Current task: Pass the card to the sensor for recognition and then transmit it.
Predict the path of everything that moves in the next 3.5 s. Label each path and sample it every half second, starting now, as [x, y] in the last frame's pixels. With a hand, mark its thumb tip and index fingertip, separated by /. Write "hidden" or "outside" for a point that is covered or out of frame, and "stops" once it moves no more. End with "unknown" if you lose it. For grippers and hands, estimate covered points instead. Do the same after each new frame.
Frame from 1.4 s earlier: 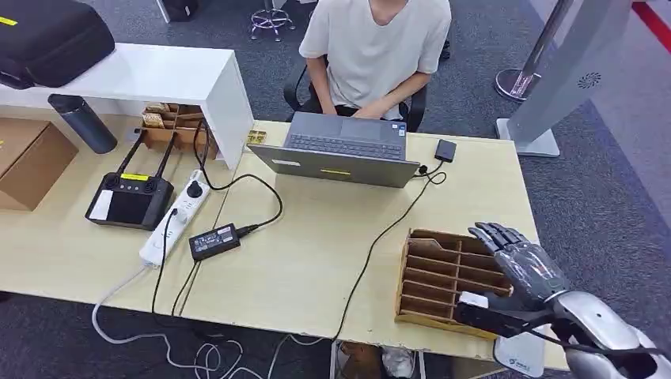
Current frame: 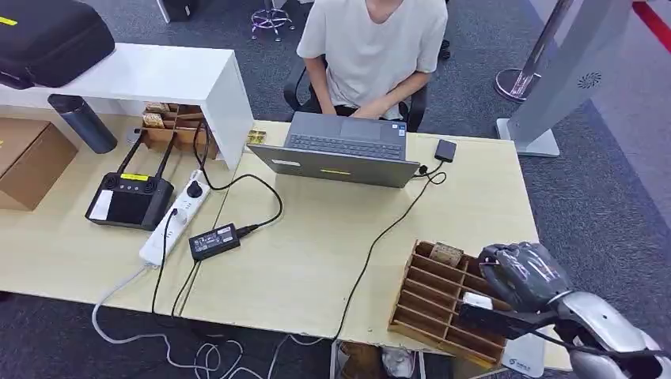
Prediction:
small beige card: hidden [483, 240] [457, 116] [395, 115] [332, 113] [269, 112] hidden hidden
five-fingered robot hand: [489, 280]/[481, 263] [483, 244]/[476, 226] [460, 120]/[452, 101] [442, 119]/[428, 84] [423, 118]/[405, 67] [405, 116]/[382, 50] [477, 126]/[463, 83] [587, 167]/[581, 137]
human hand on the right: [352, 111]/[345, 120] [370, 75]/[363, 84] [449, 110]/[436, 135] [388, 110]/[378, 131] [328, 110]/[320, 126] [267, 110]/[262, 121] [250, 135]/[244, 148] [251, 135]/[244, 147]

